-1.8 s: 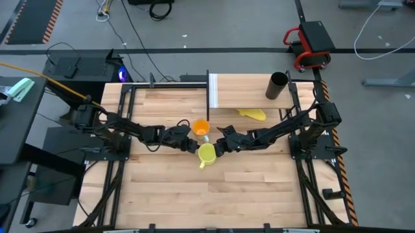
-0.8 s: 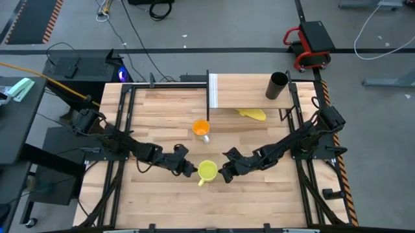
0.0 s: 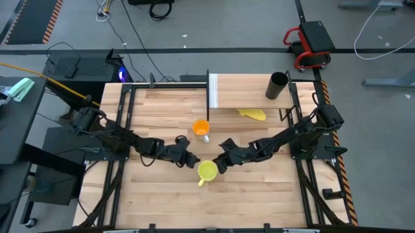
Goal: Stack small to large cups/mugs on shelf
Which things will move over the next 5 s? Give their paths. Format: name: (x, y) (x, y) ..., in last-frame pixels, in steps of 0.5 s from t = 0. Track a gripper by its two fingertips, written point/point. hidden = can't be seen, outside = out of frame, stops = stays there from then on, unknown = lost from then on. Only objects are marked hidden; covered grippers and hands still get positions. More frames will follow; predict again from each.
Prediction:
yellow-green mug: (207, 172) (204, 178) (200, 183) stops
orange mug with white handle: (201, 129) (201, 129) (201, 129) (201, 129) (201, 129) (201, 129) (206, 131) (206, 131) (210, 132) (214, 134) (216, 135)
robot's left gripper: (200, 161)/(200, 161) (199, 165)/(199, 165) (201, 150)/(201, 150) (187, 134)/(188, 134) (186, 126)/(186, 126) (190, 122)/(191, 122) (200, 120)/(201, 120) (198, 122)/(199, 122) (201, 127)/(201, 127) (206, 129)/(206, 129) (208, 133)/(208, 133)
robot's right gripper: (213, 160)/(213, 160) (206, 166)/(206, 166) (212, 152)/(213, 152) (217, 149)/(217, 148) (219, 143)/(219, 143) (223, 141)/(223, 141) (226, 137)/(228, 136) (226, 134)/(228, 133) (224, 132)/(226, 131) (223, 132)/(227, 130) (227, 132)/(231, 131)

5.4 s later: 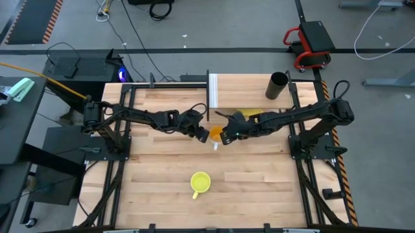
orange mug with white handle: (217, 136) (217, 136) (217, 136) (217, 136) (217, 140) (217, 140) (216, 141) (215, 141) (215, 140) (222, 130) (232, 109)
robot's right gripper: (226, 134)/(230, 133) (225, 132)/(229, 131) (226, 131)/(230, 130) (224, 132)/(228, 131) (221, 135)/(225, 134) (221, 135)/(224, 134) (218, 134)/(221, 132) (221, 133)/(223, 133) (222, 134)/(222, 134) (227, 122)/(228, 122) (238, 101)/(238, 101)

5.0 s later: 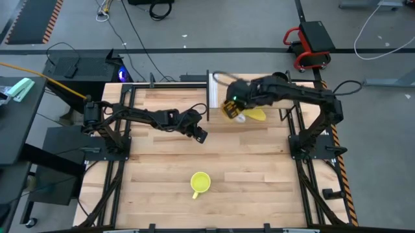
orange mug with white handle: (231, 111) (242, 89) (247, 86) (244, 88) (251, 93) (254, 94) (251, 92) (250, 91) stops
robot's right gripper: (237, 103)/(238, 103) (251, 78)/(251, 78) (257, 79)/(257, 79) (255, 83)/(255, 83) (256, 85)/(257, 85) (267, 90)/(268, 91) (263, 87)/(264, 87) (261, 85)/(261, 85) (259, 84)/(260, 84) stops

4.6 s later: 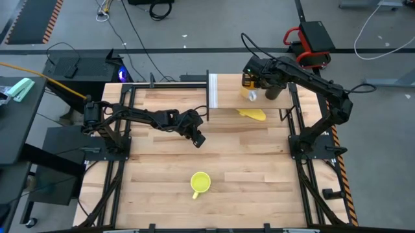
robot's left gripper: (204, 138)/(204, 138) (204, 138)/(204, 138) (204, 138)/(204, 138) (203, 140)/(203, 140) (203, 140)/(203, 140) (189, 149)/(190, 149) (173, 175)/(173, 176) (169, 182)/(169, 183) (161, 174)/(161, 174) (181, 178)/(181, 178) (195, 182)/(195, 183)
robot's right gripper: (258, 84)/(260, 84) (256, 82)/(261, 82) (259, 76)/(264, 77) (260, 72)/(264, 71) (258, 116)/(261, 113) (251, 162)/(253, 161) (248, 168)/(250, 166) (245, 170)/(247, 169) (241, 170)/(243, 169) (244, 177)/(246, 175) (243, 174)/(244, 172)

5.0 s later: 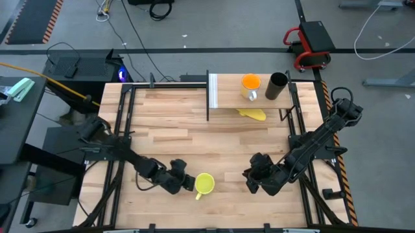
yellow-green mug: (204, 184) (220, 192) (221, 192) (221, 192) (221, 192) (221, 189) (220, 185) (220, 182) stops
robot's left gripper: (195, 182)/(195, 183) (210, 191)/(210, 191) (207, 200)/(207, 201) (207, 202)/(207, 203) (210, 197)/(211, 197) (214, 192)/(214, 192) (214, 189)/(215, 189) (213, 187)/(214, 187) (213, 188)/(214, 189) (215, 185)/(216, 185) (209, 155)/(209, 155)
robot's right gripper: (243, 174)/(244, 172) (245, 176)/(246, 174) (263, 195)/(264, 193) (257, 201)/(259, 199) (238, 196)/(240, 194) (233, 193)/(234, 190) (229, 183)/(230, 181) (230, 184)/(231, 182) (232, 183)/(233, 181) (235, 183)/(237, 181) (242, 181)/(244, 179)

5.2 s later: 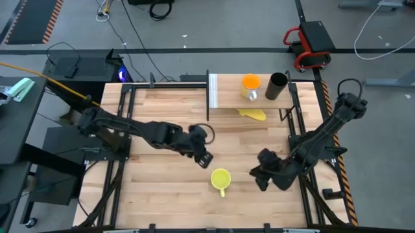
yellow-green mug: (220, 180) (220, 180) (220, 180) (221, 180) (221, 181) (221, 182) (222, 183) (222, 184) (222, 184) (223, 179) (224, 172)
robot's left gripper: (207, 153)/(208, 154) (214, 166)/(215, 167) (215, 168)/(216, 170) (214, 171)/(216, 172) (214, 172)/(216, 174) (214, 174)/(216, 175) (215, 174)/(217, 175) (215, 175)/(217, 176) (217, 175)/(217, 175) (218, 174)/(218, 174) (216, 158)/(217, 158)
robot's right gripper: (249, 175)/(250, 172) (251, 173)/(253, 171) (252, 173)/(253, 171) (252, 173)/(254, 171) (251, 174)/(253, 172) (245, 180)/(247, 178) (234, 184)/(236, 181) stops

